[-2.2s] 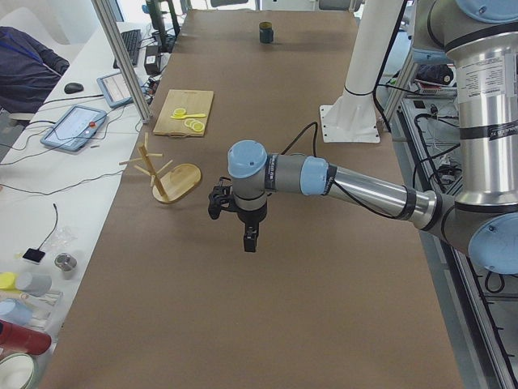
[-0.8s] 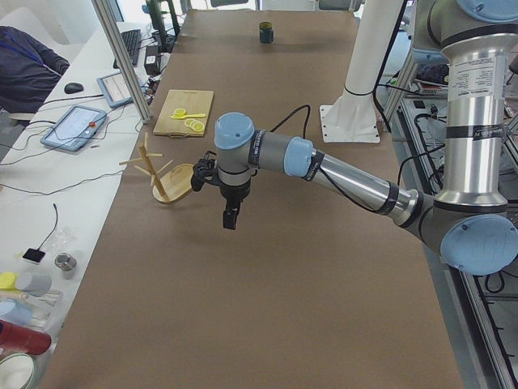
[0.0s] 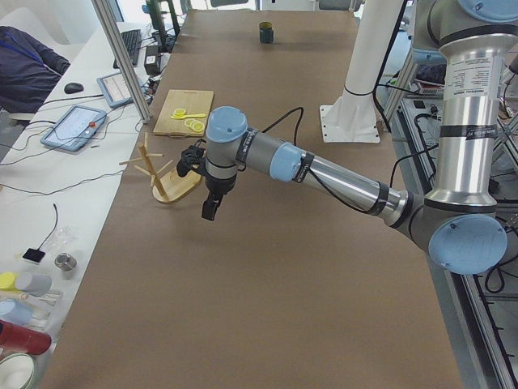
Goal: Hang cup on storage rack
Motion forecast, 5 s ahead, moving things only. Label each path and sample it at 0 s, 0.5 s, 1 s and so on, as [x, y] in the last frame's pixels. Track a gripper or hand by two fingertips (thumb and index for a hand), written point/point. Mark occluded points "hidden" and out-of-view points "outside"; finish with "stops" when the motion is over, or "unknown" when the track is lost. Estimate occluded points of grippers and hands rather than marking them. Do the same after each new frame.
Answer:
dark teal cup with yellow interior: [266, 32] [266, 32] [266, 32] [266, 32] [263, 32] [259, 31] [249, 34] [240, 40] [239, 58] [239, 77] [240, 92]
robot's right gripper: [273, 4]/outside [268, 14]/[267, 7] [266, 23]/[266, 16] [264, 26]/[264, 22] [264, 26]/[264, 25] [261, 24]/[261, 24] [252, 22]/[252, 22] [242, 32]/[242, 32] [239, 47]/[239, 47] [243, 67]/[244, 67] [246, 89]/[247, 89]

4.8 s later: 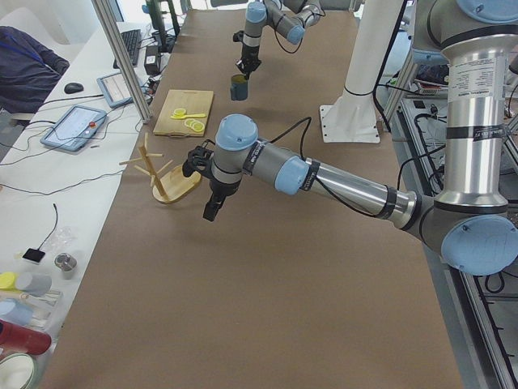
dark teal cup with yellow interior: [239, 88] [241, 99] [242, 110] [244, 118] stops
green-handled reacher tool: hidden hidden hidden hidden hidden hidden hidden hidden [11, 39] [28, 45] [45, 51]
hand on the left: outside outside outside outside outside outside outside outside [17, 49]/[26, 58] [26, 56]/[33, 65] [36, 63]/[41, 71]
robot's left gripper: [211, 218]/[224, 195] [211, 219]/[224, 196] [210, 220]/[224, 197] [210, 221]/[224, 198] [211, 219]/[224, 196] [204, 203]/[220, 182] [205, 179]/[225, 164] [202, 162]/[223, 150] [197, 148]/[219, 139] [204, 140]/[224, 135] [211, 136]/[230, 133]
robot's right gripper: [246, 79]/[246, 79] [246, 100]/[247, 99] [250, 109]/[251, 109] [250, 111]/[252, 111] [239, 104]/[251, 99] [235, 81]/[248, 75] [237, 59]/[248, 52] [240, 37]/[245, 28] [247, 17]/[248, 8] [258, 7]/outside [269, 5]/outside

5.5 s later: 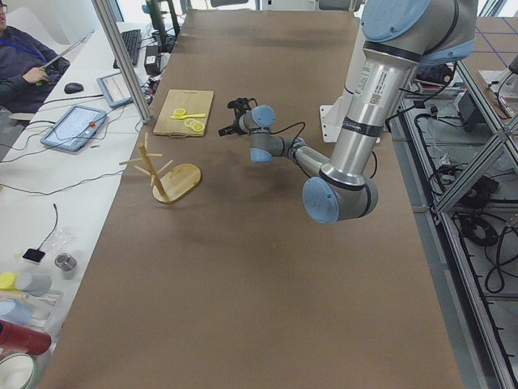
green-handled reacher tool: [61, 56] [61, 56] [61, 59] [59, 63] [57, 66] stops
robot's left gripper: [221, 134]/[238, 129] [228, 139]/[242, 128] [232, 139]/[243, 128] [233, 135]/[240, 129] [236, 133]/[242, 127] [236, 132]/[241, 127] [236, 131]/[241, 126] [235, 130]/[240, 125] [234, 127]/[239, 123] stops

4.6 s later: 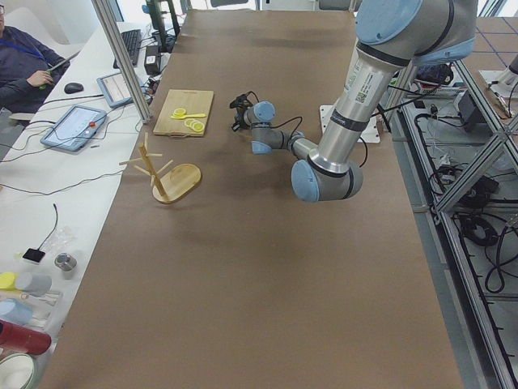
dark teal cup with yellow interior: [244, 118] [244, 114] [244, 110] [240, 103] [231, 93] [223, 84] [194, 89] [166, 97] [163, 105] [159, 113] [156, 120]
green-handled reacher tool: [57, 66] [57, 67] [57, 68] [51, 66] [40, 61] [30, 56] [31, 65] [36, 75] stops
hand on the left: [49, 72]/[53, 81] [50, 73]/[53, 82] [50, 73]/[53, 82] [46, 74]/[50, 82] [38, 74]/[44, 81] [30, 74]/[38, 80] outside outside outside outside outside
hand on the right: outside outside outside outside outside [24, 51]/[28, 58] [26, 62]/[29, 69] [29, 73]/[32, 80] stops
robot's left gripper: [234, 126]/[240, 121] [235, 124]/[240, 120] [238, 120]/[238, 120] [234, 113]/[235, 112] [235, 108]/[236, 107] [230, 98]/[230, 97] [205, 93]/[205, 93] [177, 105]/[176, 105] [164, 114]/[164, 114] [169, 116]/[168, 116] [171, 125]/[170, 124]

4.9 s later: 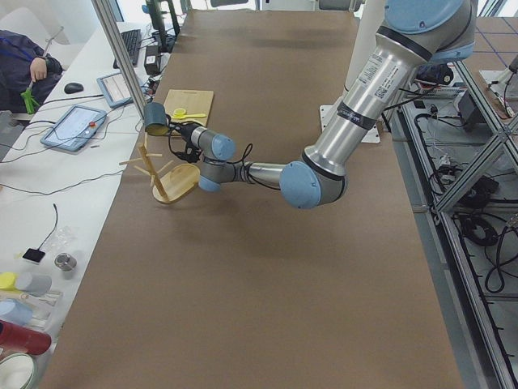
dark teal cup with yellow interior: [156, 119] [156, 123] [156, 128] [155, 131] [155, 134] [155, 137] [154, 139] stops
robot's left gripper: [171, 123]/[170, 123] [171, 126]/[170, 126] [170, 132]/[169, 132] [170, 135]/[169, 134] [171, 140]/[170, 140] [170, 141]/[169, 141] [168, 144]/[167, 143] [170, 144]/[165, 143] [178, 142]/[162, 138] [187, 133]/[169, 127] [201, 121]/[185, 110]

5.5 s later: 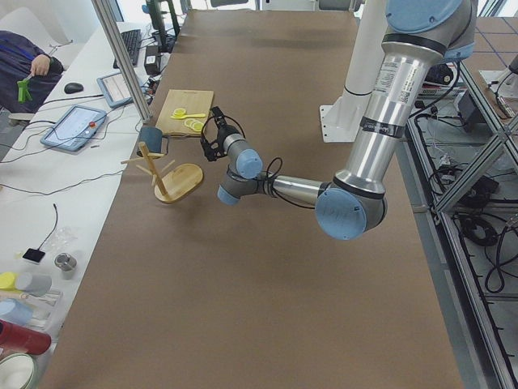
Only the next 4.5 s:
robot's left gripper: [219, 129]/[212, 110] [224, 141]/[226, 118] [210, 157]/[222, 137] [197, 178]/[215, 161] [188, 192]/[208, 176] [196, 223]/[213, 204] [211, 258]/[223, 234] [226, 278]/[237, 253] [241, 282]/[248, 255] [253, 280]/[258, 252]

